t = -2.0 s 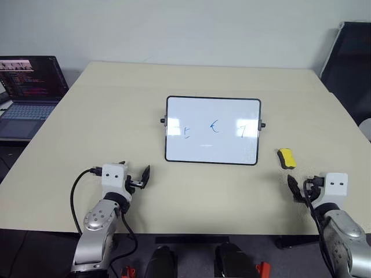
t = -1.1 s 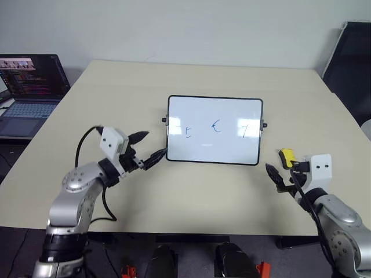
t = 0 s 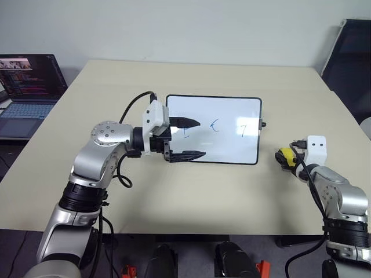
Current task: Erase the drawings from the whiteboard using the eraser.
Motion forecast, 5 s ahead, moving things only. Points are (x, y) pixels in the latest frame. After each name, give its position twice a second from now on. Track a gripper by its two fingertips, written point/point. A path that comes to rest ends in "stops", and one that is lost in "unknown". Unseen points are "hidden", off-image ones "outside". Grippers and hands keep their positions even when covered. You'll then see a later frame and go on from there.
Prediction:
yellow and black eraser: (286, 159) (288, 157) (270, 153) (251, 124) (247, 128) (244, 129) (240, 138) (242, 142) (241, 149) (228, 138) (214, 126)
left gripper: (201, 124)/(206, 153) (195, 123)/(202, 152) (183, 129)/(194, 154) (190, 128)/(200, 153) (192, 130)/(202, 154) (192, 130)/(203, 153) (181, 132)/(193, 152) (168, 136)/(183, 152) (160, 135)/(178, 150) (159, 134)/(176, 149) (157, 133)/(174, 149)
right gripper: (276, 153)/(299, 153) (280, 151)/(293, 150) (260, 148)/(274, 146) (242, 122)/(254, 118) (239, 127)/(251, 122) (237, 129)/(248, 123) (232, 137)/(244, 131) (230, 140)/(244, 135) (228, 145)/(241, 141) (217, 136)/(230, 131) (206, 127)/(218, 120)

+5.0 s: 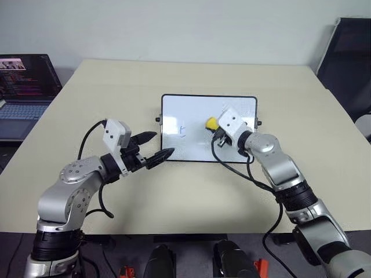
yellow and black eraser: (214, 126) (214, 129) (217, 126) (220, 123) (214, 132) (228, 116) (227, 131) (223, 160) (212, 152) (184, 125) (182, 136)
left gripper: (157, 133)/(174, 149) (160, 130)/(178, 147) (162, 130)/(179, 147) (163, 130)/(181, 147) (164, 130)/(181, 147) (163, 131)/(181, 147) (146, 140)/(164, 154) (135, 137)/(155, 149) (137, 138)/(157, 152) (143, 136)/(161, 151) (144, 137)/(162, 152)
right gripper: (206, 127)/(218, 120) (206, 130)/(217, 123) (210, 127)/(220, 120) (213, 124)/(223, 116) (208, 135)/(216, 126) (221, 118)/(230, 110) (219, 131)/(230, 125) (209, 160)/(221, 152) (199, 152)/(211, 144) (177, 127)/(185, 119) (178, 141)/(182, 130)

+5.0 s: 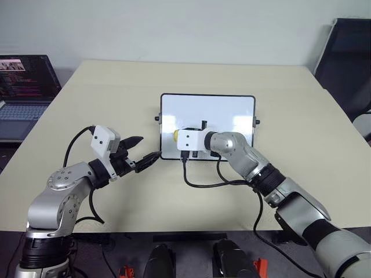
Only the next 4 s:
yellow and black eraser: (182, 136) (185, 142) (212, 134) (238, 125) (272, 138) (281, 146) (288, 153) stops
left gripper: (144, 137)/(162, 152) (146, 138)/(163, 153) (161, 134)/(177, 152) (177, 129)/(191, 151) (208, 134)/(217, 160) (228, 143)/(233, 170) (243, 147)/(246, 174) (172, 144)/(189, 158) (115, 142)/(144, 144)
right gripper: (178, 141)/(182, 130) (180, 147)/(184, 136) (204, 136)/(212, 127) (228, 124)/(241, 118) (261, 136)/(277, 133) (269, 143)/(287, 141) (273, 148)/(298, 147) (275, 153)/(300, 152) (276, 158)/(302, 157)

